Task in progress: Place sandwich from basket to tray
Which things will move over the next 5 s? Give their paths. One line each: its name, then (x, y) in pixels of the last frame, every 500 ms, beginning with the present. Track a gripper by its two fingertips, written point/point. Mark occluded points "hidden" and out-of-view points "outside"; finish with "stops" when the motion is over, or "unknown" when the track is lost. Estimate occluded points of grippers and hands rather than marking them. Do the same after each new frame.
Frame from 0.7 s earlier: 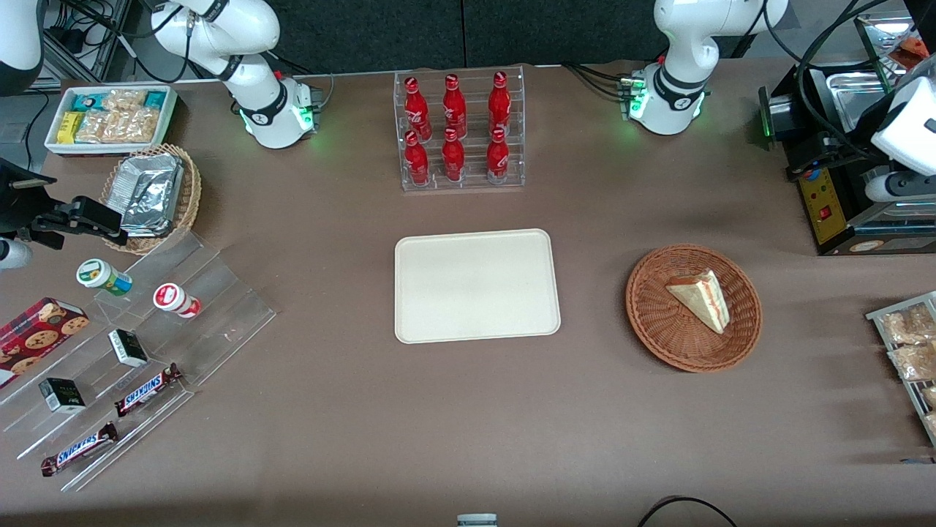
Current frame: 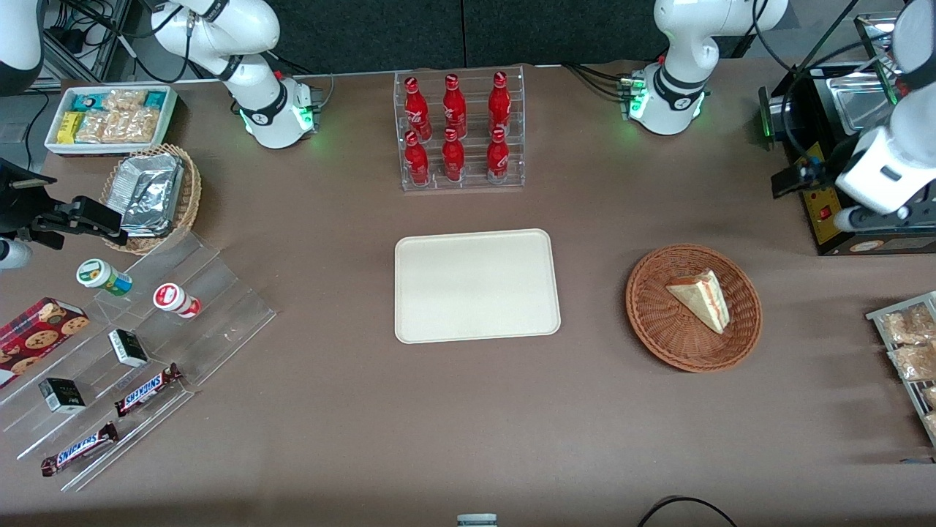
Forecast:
triangular sandwich: (702, 299) (702, 299) (702, 299) (702, 299) (702, 299) (702, 299) (702, 298) (690, 298) (625, 301) (548, 298) (494, 292)
gripper: (777, 193)/(834, 186) (746, 235)/(795, 226) (731, 271)/(769, 252) (717, 294)/(746, 268) (700, 300)/(727, 274) (691, 304)/(717, 279) (696, 293)/(706, 284) (692, 290)/(698, 285) (623, 279)/(630, 277) (543, 285)/(549, 284) (486, 273)/(493, 273)

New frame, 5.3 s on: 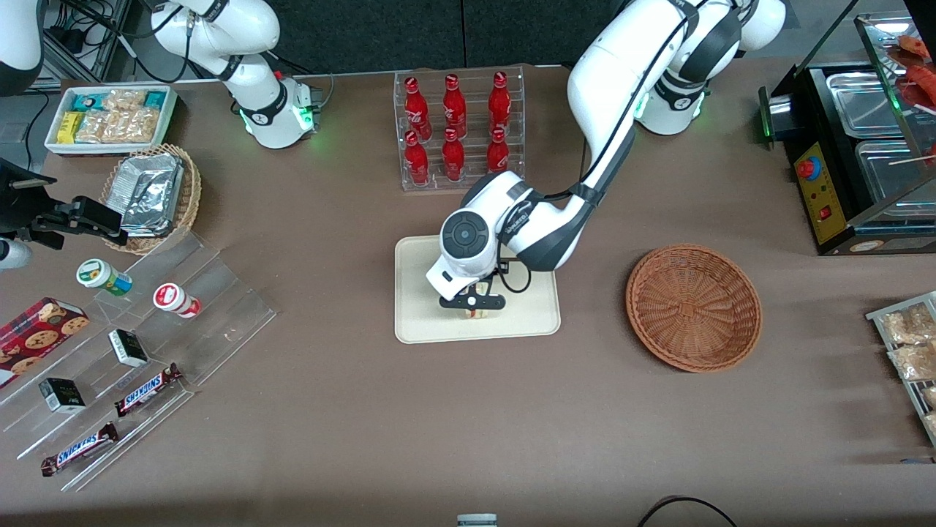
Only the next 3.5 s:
gripper: (476, 274)/(482, 274) (475, 276)/(482, 276) (465, 279)/(487, 279) (457, 282)/(497, 281) (515, 297)/(561, 290) (626, 299)/(677, 299) (698, 280)/(752, 281) (753, 208)/(811, 208)

